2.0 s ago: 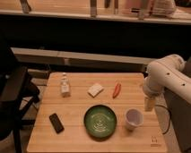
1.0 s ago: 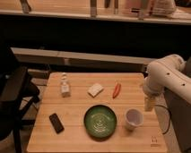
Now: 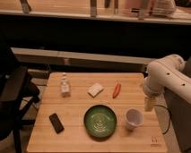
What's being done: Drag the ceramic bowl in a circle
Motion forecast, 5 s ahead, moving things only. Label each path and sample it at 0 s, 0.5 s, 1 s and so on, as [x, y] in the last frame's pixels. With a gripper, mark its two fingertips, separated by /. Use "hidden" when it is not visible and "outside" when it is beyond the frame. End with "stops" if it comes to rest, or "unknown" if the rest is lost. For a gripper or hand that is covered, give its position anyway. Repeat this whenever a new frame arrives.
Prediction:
robot's right gripper: [148, 111]/[142, 89] [144, 110]/[135, 89] [142, 110]/[131, 90] [140, 111]/[128, 91] [137, 111]/[124, 92] [137, 112]/[122, 93] [136, 112]/[120, 95] [135, 112]/[117, 96] [134, 112]/[115, 97] [133, 113]/[113, 99] [132, 113]/[111, 101]

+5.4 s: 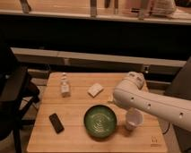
robot's right gripper: [131, 113]/[110, 103] [129, 114]/[107, 106] [126, 115]/[104, 109] [123, 116]/[101, 112] [121, 116]/[100, 113] [119, 115]/[98, 113] [117, 114]/[97, 113] [115, 114]/[95, 114] [114, 114]/[95, 114] [113, 114]/[94, 115] [112, 114]/[94, 114]

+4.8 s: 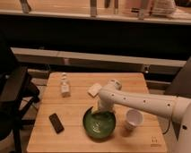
green ceramic bowl: [99, 122] [99, 121] [95, 118] [92, 115] [90, 113] [89, 109] [89, 105] [92, 107] [93, 110] [91, 112] [90, 113]
robot's right gripper: [112, 114]/[94, 114] [111, 113]/[95, 113] [111, 113]/[95, 113] [105, 112]/[100, 112] [103, 111]/[102, 111] [103, 109]/[102, 109] [101, 104]/[100, 104] [108, 106]/[107, 107] [108, 111]/[106, 111] [106, 111]/[105, 112] [106, 111]/[105, 112]

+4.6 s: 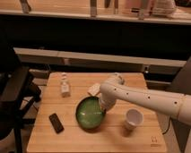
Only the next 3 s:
green ceramic bowl: [91, 113] [90, 113] [89, 113] stops
robot's right gripper: [106, 112]/[104, 112] [106, 111]/[105, 112] [105, 111]/[104, 111] [103, 111]/[101, 111] [104, 111]/[103, 111] [101, 110]/[100, 110] [103, 110]/[101, 110]

